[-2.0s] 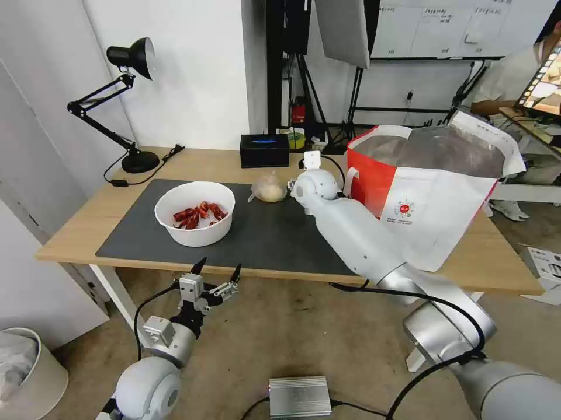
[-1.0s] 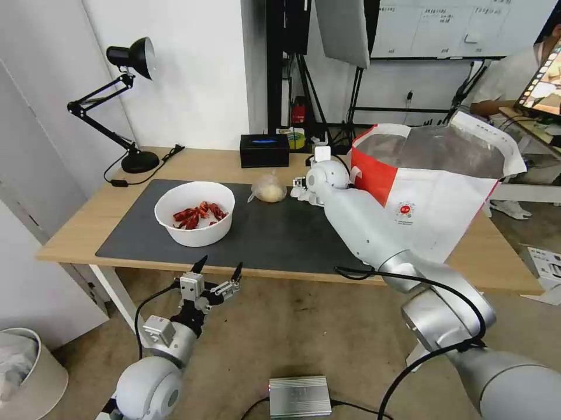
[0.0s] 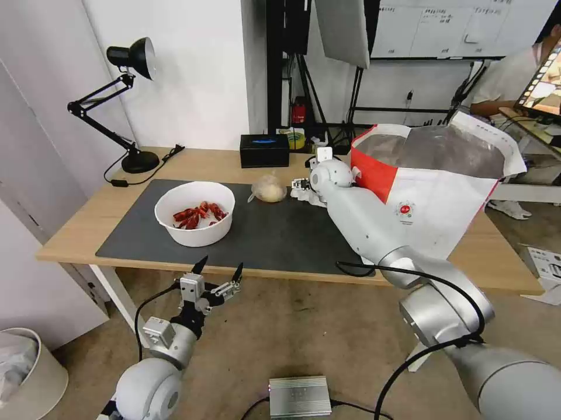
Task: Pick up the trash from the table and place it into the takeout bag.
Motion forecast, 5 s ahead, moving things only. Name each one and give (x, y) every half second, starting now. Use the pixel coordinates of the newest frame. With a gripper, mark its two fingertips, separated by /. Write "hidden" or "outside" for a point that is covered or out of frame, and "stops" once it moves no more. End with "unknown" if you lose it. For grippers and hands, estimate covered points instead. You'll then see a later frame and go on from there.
crumpled white tissue: (311, 192) (311, 192) (312, 192) (313, 192) (315, 191) (319, 185) (322, 158) (326, 136) (324, 131) (302, 131) (294, 143)
robot's left gripper: (206, 258)/(242, 265) (207, 260)/(243, 266) (208, 260)/(245, 266) (208, 260)/(245, 266) (209, 259)/(245, 266) (209, 259)/(246, 266) (208, 260)/(244, 266) (204, 259)/(241, 264) (196, 259)/(234, 264) (182, 261)/(221, 264) (169, 266)/(209, 267)
robot's right gripper: (325, 185)/(297, 185) (322, 191)/(294, 192) (320, 194)/(293, 196) (321, 194)/(296, 195) (314, 195)/(304, 195) (311, 191)/(311, 191) (317, 157)/(317, 157) (323, 143)/(323, 143) (320, 136)/(320, 136) (298, 138)/(298, 138) (287, 150)/(287, 150)

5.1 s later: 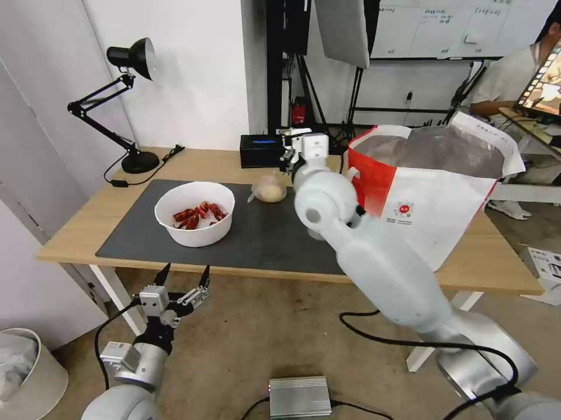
crumpled white tissue: (293, 145) (339, 122) (370, 126) (396, 137) (423, 147) (429, 149) hidden hidden hidden hidden hidden
robot's left gripper: (168, 266)/(209, 267) (168, 266)/(209, 267) (174, 264)/(215, 266) (183, 262)/(224, 266) (191, 261)/(230, 265) (192, 261)/(232, 265) (193, 261)/(234, 266) (197, 261)/(237, 266) stops
robot's right gripper: (290, 151)/(290, 151) (335, 123)/(334, 123) (396, 116)/(395, 116) (425, 139)/(424, 139) (424, 153)/(424, 153) (440, 151)/(417, 148) (465, 155)/(418, 150) (470, 154)/(423, 148) (452, 165)/(409, 155) (429, 163)/(394, 143) (417, 148)/(388, 124)

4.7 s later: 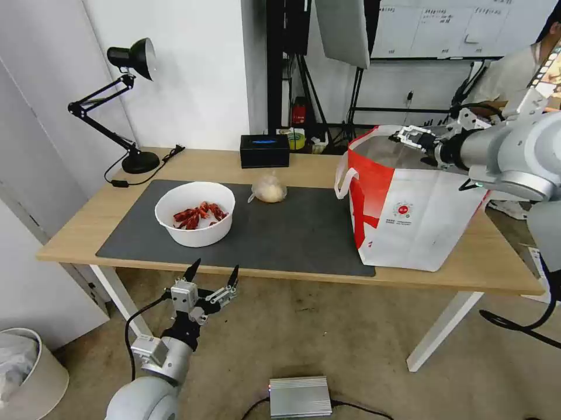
robot's left gripper: (198, 261)/(238, 267) (198, 261)/(238, 267) (196, 259)/(236, 264) (191, 255)/(230, 260) (189, 253)/(229, 257) (187, 251)/(227, 255) (185, 249)/(225, 254) (186, 249)/(226, 255) stops
robot's right gripper: (425, 159)/(392, 138) (418, 150)/(388, 126) (407, 120)/(373, 108) (405, 126)/(360, 138) (414, 150)/(363, 162) (432, 201)/(379, 205) (439, 250)/(386, 249) (442, 278)/(389, 273) (439, 292)/(387, 286) (435, 293)/(384, 288) (430, 289)/(379, 285)

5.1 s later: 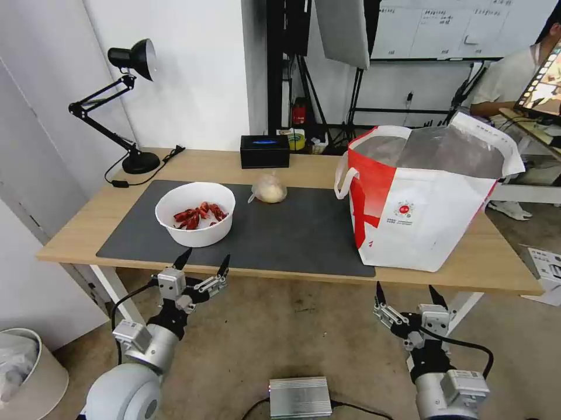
robot's left gripper: (190, 251)/(229, 257) (186, 251)/(227, 258) (185, 251)/(225, 257) (177, 252)/(218, 259) (179, 255)/(219, 262) (180, 254)/(220, 260) (179, 253)/(219, 259) (179, 252)/(219, 258) (180, 253)/(219, 259) (183, 255)/(222, 261) (184, 256)/(223, 261)
robot's right gripper: (430, 288)/(379, 284) (403, 248)/(357, 251) (360, 191)/(321, 203) (331, 177)/(295, 187) (306, 172)/(273, 178) (292, 172)/(261, 177) (288, 173)/(257, 178) (286, 172)/(257, 176) (282, 171)/(254, 176) (286, 178)/(258, 183) (282, 181)/(256, 187)

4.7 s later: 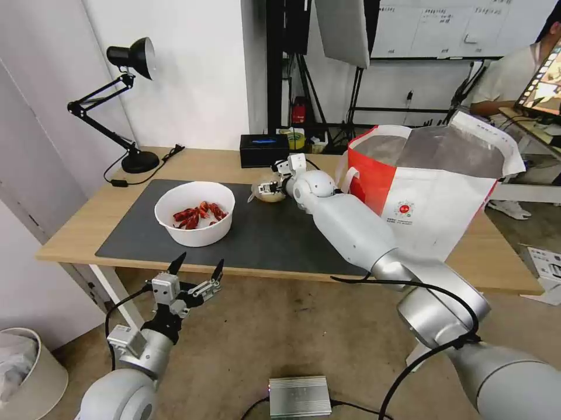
bun in clear plastic bag: (268, 189) (268, 189) (268, 189) (268, 189) (268, 189) (269, 187) (272, 182) (282, 161) (292, 139) (299, 113) (324, 101)
robot's left gripper: (184, 255)/(223, 261) (184, 257)/(224, 263) (183, 258)/(223, 264) (183, 258)/(223, 264) (185, 259)/(225, 265) (187, 260)/(226, 266) (187, 260)/(226, 266) (185, 257)/(225, 263) (182, 256)/(223, 262) (178, 257)/(219, 262) (164, 263)/(208, 267)
robot's right gripper: (287, 180)/(260, 186) (282, 181)/(256, 188) (282, 184)/(256, 190) (282, 188)/(257, 196) (283, 189)/(258, 196) (277, 188)/(263, 192) (271, 188)/(270, 189) (276, 167)/(275, 167) (296, 146)/(295, 147) (306, 121)/(304, 121) (339, 104)/(337, 104)

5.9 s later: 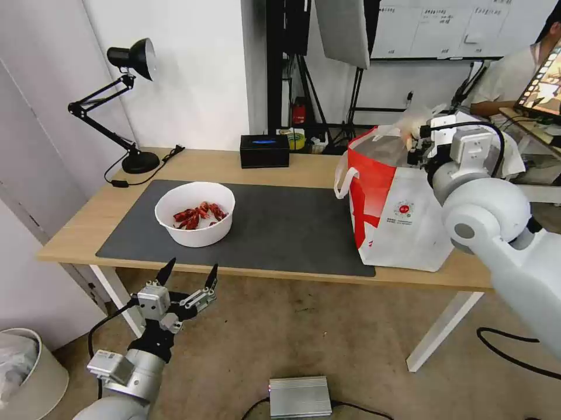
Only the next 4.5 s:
robot's left gripper: (173, 261)/(217, 266) (174, 262)/(217, 268) (174, 262)/(218, 267) (173, 262)/(217, 267) (165, 259)/(210, 263) (162, 258)/(206, 261) (168, 257)/(210, 261) (169, 258)/(211, 261) (168, 258)/(210, 261) (152, 238)/(194, 238)
robot's right gripper: (418, 135)/(416, 135) (431, 139)/(408, 142) (449, 144)/(400, 151) (442, 125)/(391, 131) (393, 152)/(349, 165) (383, 202)/(342, 216) (396, 247)/(354, 258) (399, 262)/(357, 268) (399, 268)/(357, 272) (399, 268)/(357, 272)

